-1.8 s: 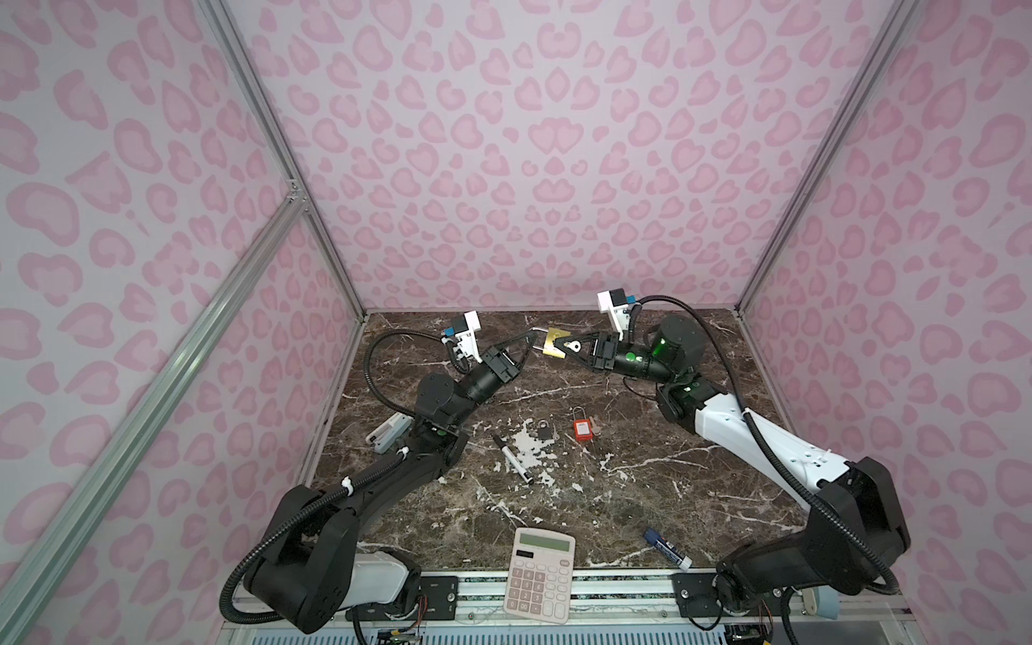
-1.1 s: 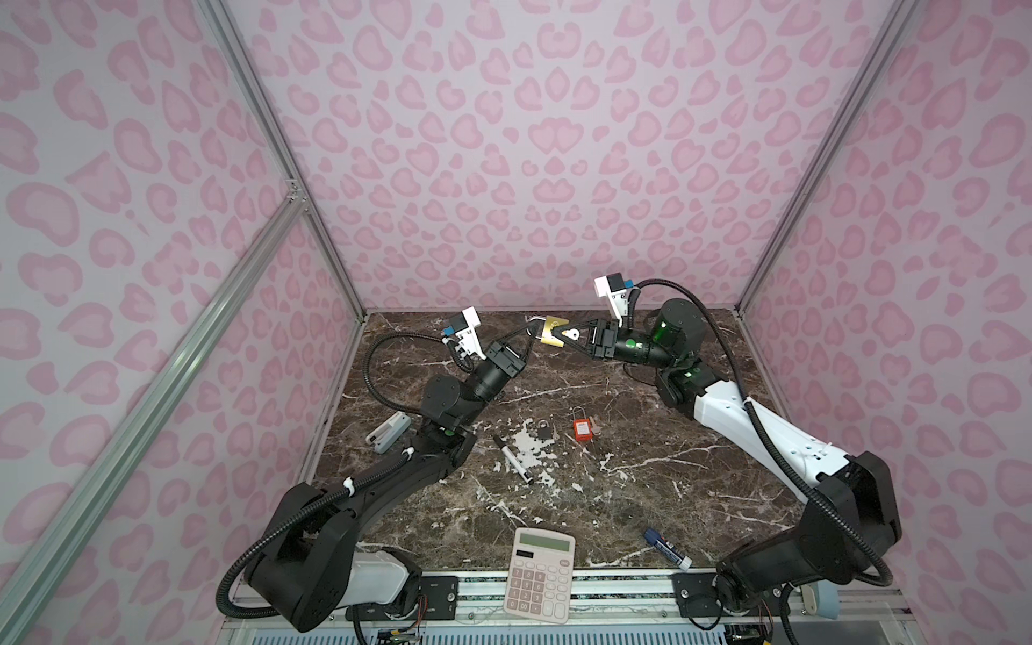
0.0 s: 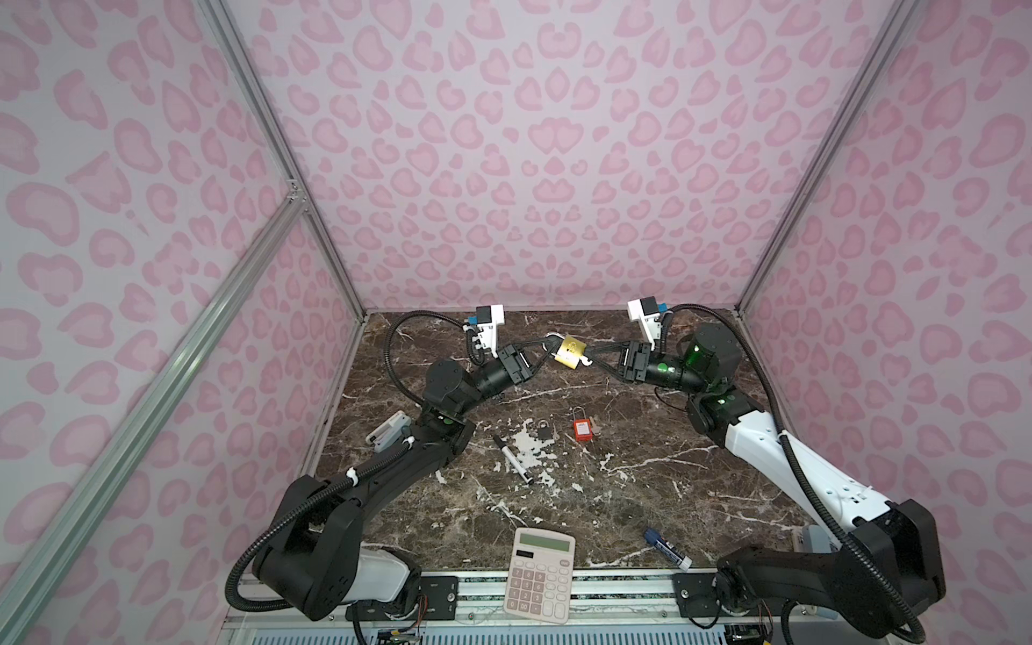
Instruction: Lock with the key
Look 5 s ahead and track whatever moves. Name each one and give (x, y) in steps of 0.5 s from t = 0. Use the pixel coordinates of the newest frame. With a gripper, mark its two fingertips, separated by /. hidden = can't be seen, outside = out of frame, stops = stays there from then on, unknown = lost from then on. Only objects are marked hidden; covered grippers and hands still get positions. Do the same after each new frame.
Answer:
brass padlock: (566, 350) (566, 350) (568, 353) (570, 354) (591, 387) (613, 427) stops
small silver key: (584, 360) (584, 361) (589, 367) (603, 374) (640, 384) (663, 400) (667, 407) stops
robot's left gripper: (557, 340)/(557, 339) (557, 340)/(558, 340) (558, 345)/(558, 344) (558, 343)/(558, 342) (586, 378)/(587, 378) (615, 415)/(617, 415) (625, 410)/(627, 411) (621, 417)/(623, 417) (618, 413)/(624, 415) (616, 408)/(625, 411) (612, 406)/(622, 408)
robot's right gripper: (586, 351)/(586, 353) (586, 356)/(586, 357) (589, 362)/(589, 362) (603, 374)/(603, 374) (646, 384)/(646, 385) (667, 401)/(667, 402) (673, 409)/(673, 410) stops

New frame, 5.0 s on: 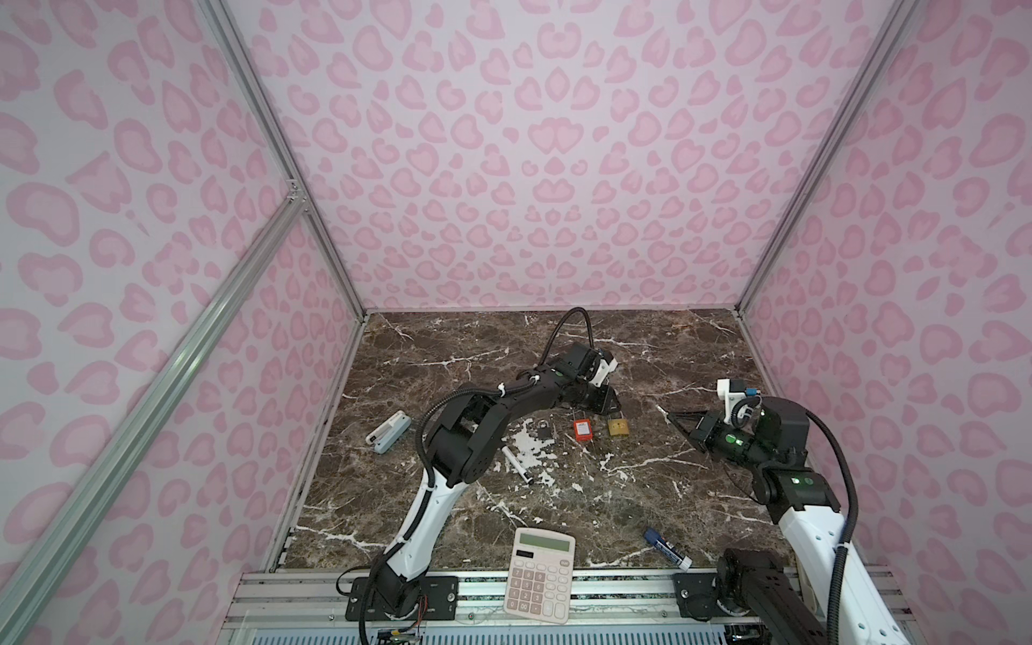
small silver key: (663, 411) (661, 424) (652, 430) (641, 427) stops
robot's left gripper: (612, 406)/(622, 408) (605, 394)/(616, 397) (572, 379)/(585, 382) (556, 391)/(569, 394) (549, 395)/(563, 398) (546, 394)/(560, 397) (542, 394)/(556, 397) (485, 382)/(521, 383) (384, 397)/(425, 384) (373, 425)/(412, 410) (386, 400)/(425, 392)
robot's right gripper: (669, 415)/(670, 415) (669, 430)/(669, 431) (656, 434)/(657, 434) (645, 427)/(646, 428) (641, 425)/(642, 425) (636, 423)/(639, 426) (638, 417)/(647, 429) (648, 402)/(676, 423) (675, 402)/(712, 415) (700, 400)/(743, 412) (693, 401)/(735, 410)

